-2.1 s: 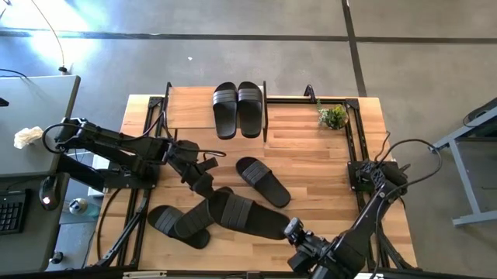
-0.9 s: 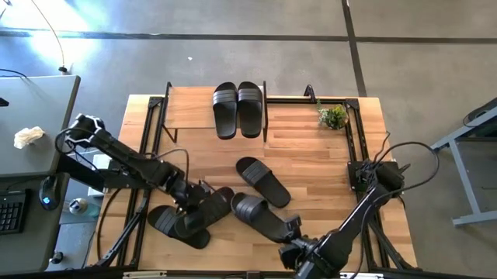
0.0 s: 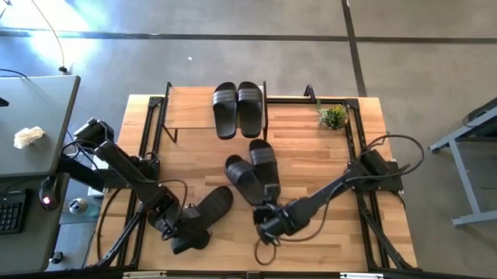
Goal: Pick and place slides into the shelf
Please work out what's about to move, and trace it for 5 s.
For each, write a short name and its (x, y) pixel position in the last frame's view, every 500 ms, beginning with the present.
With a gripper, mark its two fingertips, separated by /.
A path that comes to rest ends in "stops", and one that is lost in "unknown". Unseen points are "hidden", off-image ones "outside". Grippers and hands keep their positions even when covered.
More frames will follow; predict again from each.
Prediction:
black slide sandal: (245, 181) (238, 165) (233, 157) (231, 159) (232, 161) (232, 162) (232, 162) (232, 162) (232, 162) (232, 162) (227, 160)
black slide sandal: (264, 168) (263, 169) (263, 169) (263, 169) (263, 169) (263, 169) (263, 169) (263, 169) (263, 169) (262, 169) (252, 169)
robot's left gripper: (183, 238)/(185, 247) (188, 241)/(190, 249) (189, 240)/(191, 248) (189, 239)/(192, 248) (191, 238)/(193, 247) (193, 237)/(195, 245) (194, 237)/(196, 245) stops
robot's right gripper: (260, 205)/(260, 204) (247, 186)/(247, 185) (240, 175)/(240, 172) (238, 178)/(241, 169) (237, 186)/(240, 176) (256, 178)/(258, 173) (280, 194)/(280, 193) (288, 200)/(288, 200) (280, 173)/(280, 173) (276, 167)/(276, 167) (264, 166)/(264, 166)

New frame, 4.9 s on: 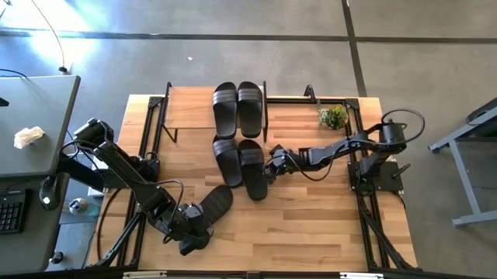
black slide sandal: (252, 170) (250, 168) (250, 168) (250, 163) (250, 152) (249, 140) (249, 133) stops
robot's left gripper: (197, 237)/(199, 245) (197, 236)/(200, 245) (198, 235)/(200, 244) (199, 234)/(202, 242) (199, 234)/(202, 242) (200, 234)/(202, 242) (201, 232)/(203, 240) (206, 222)/(210, 230) (208, 186)/(211, 190) (207, 178)/(208, 178) (213, 169)/(213, 169)
robot's right gripper: (266, 167)/(266, 167) (267, 166)/(267, 166) (274, 207)/(274, 207) (263, 201)/(263, 201) (251, 187)/(251, 187) (251, 167)/(251, 167) (252, 160)/(252, 160) (249, 169)/(249, 169) (244, 192)/(244, 192) (240, 191)/(240, 191) (240, 180)/(240, 180)

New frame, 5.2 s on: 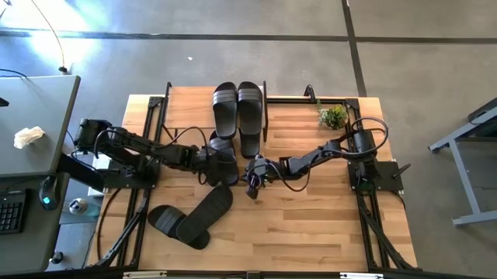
black slide sandal: (224, 158) (227, 154) (229, 149) (230, 147) (229, 142) (229, 141) (229, 140) stops
robot's left gripper: (215, 167)/(215, 167) (218, 163)/(218, 163) (218, 156)/(218, 156) (221, 155)/(221, 155) (219, 157)/(219, 157) (216, 169)/(216, 169) (218, 160)/(218, 160) (218, 156)/(219, 156) (222, 148)/(222, 148) (221, 145)/(221, 145) (220, 160)/(220, 160)
robot's right gripper: (241, 179)/(241, 179) (241, 178)/(241, 178) (241, 171)/(241, 171) (240, 171)/(240, 171) (241, 165)/(241, 165) (242, 162)/(242, 162) (241, 164)/(241, 164) (241, 163)/(241, 163) (241, 167)/(241, 167) (242, 163)/(242, 163) (241, 173)/(241, 173)

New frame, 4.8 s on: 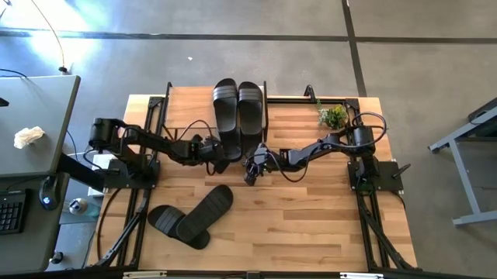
robot's left gripper: (218, 152)/(218, 152) (217, 171)/(217, 171) (213, 179)/(213, 179) (213, 178)/(213, 178) (213, 178)/(213, 178) (214, 194)/(214, 194) (196, 231)/(196, 231) (184, 231)/(184, 231) (177, 238)/(177, 238) (178, 235)/(177, 245) (182, 231)/(180, 245)
robot's right gripper: (242, 165)/(242, 165) (234, 177)/(234, 177) (229, 163)/(229, 163) (231, 155)/(231, 155) (229, 161)/(229, 161) (226, 169)/(226, 169) (242, 187)/(242, 187) (262, 202)/(262, 202) stops

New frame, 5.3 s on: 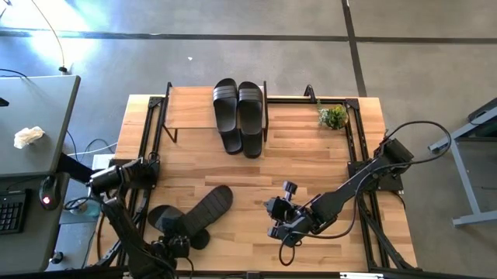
black slide sandal: (204, 213) (205, 207) (207, 205) (209, 205) (210, 205) (210, 205) (211, 205) (214, 206) (217, 207) (232, 208) (261, 217)
robot's left gripper: (181, 227)/(181, 239) (181, 225)/(182, 232) (184, 229)/(184, 230) (187, 233)/(187, 233) (189, 235)/(189, 247) (190, 224)/(190, 240) (192, 218)/(192, 232) (195, 216)/(196, 228) (198, 215)/(199, 219) (212, 215)/(214, 218) (230, 216)/(232, 220)
robot's right gripper: (265, 203)/(265, 203) (264, 202)/(264, 202) (264, 201)/(264, 201) (264, 201)/(264, 201) (265, 202)/(265, 202) (264, 201)/(264, 201) (264, 201)/(264, 201) (264, 198)/(264, 198) (264, 198)/(264, 198) (270, 191)/(270, 191) (305, 196)/(305, 196)

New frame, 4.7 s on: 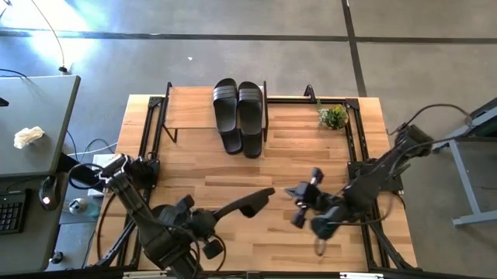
black slide sandal: (241, 208) (275, 223) (290, 231) (295, 222) (299, 215) (299, 211) (299, 207) (298, 203) (292, 198) (286, 194) (280, 189)
robot's left gripper: (218, 213)/(220, 216) (247, 225)/(248, 228) (266, 224)/(266, 227) (274, 209)/(274, 212) (275, 204)/(275, 207) (277, 197)/(278, 200) (279, 197)/(279, 200) (269, 195)/(268, 200) (258, 183)/(257, 189) (250, 177)/(248, 187) (243, 159)/(242, 174)
robot's right gripper: (284, 190)/(284, 190) (311, 204)/(311, 204) (334, 212)/(334, 212) (341, 226)/(339, 222) (337, 222)/(335, 215) (333, 221)/(331, 214) (323, 212)/(323, 208) (322, 210)/(322, 209) (310, 205)/(310, 204) (302, 200)/(302, 200) (302, 200)/(302, 200)

